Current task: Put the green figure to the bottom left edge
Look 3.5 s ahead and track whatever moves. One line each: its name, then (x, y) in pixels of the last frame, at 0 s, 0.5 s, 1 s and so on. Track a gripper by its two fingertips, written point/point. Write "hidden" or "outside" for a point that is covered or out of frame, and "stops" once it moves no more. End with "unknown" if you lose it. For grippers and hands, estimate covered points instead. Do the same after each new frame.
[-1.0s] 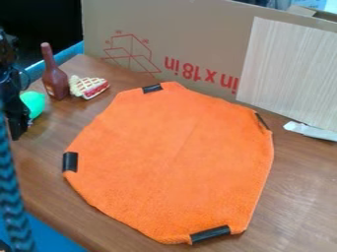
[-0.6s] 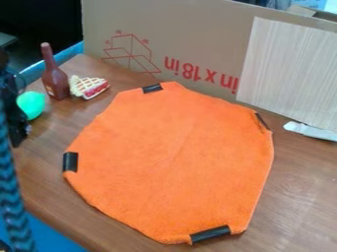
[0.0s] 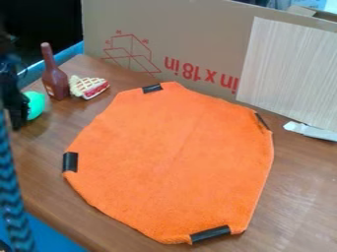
green egg-shaped toy: (31, 105) (28, 107) (22, 106) (26, 100) (57, 97) (109, 104) (100, 138) (92, 144)
black robot gripper: (0, 121)/(16, 129) (3, 109)/(30, 118) (4, 107)/(36, 115) (9, 103)/(41, 111) (40, 100)/(72, 109) (90, 106)/(123, 118) (81, 139)/(114, 152) (71, 143)/(107, 154)

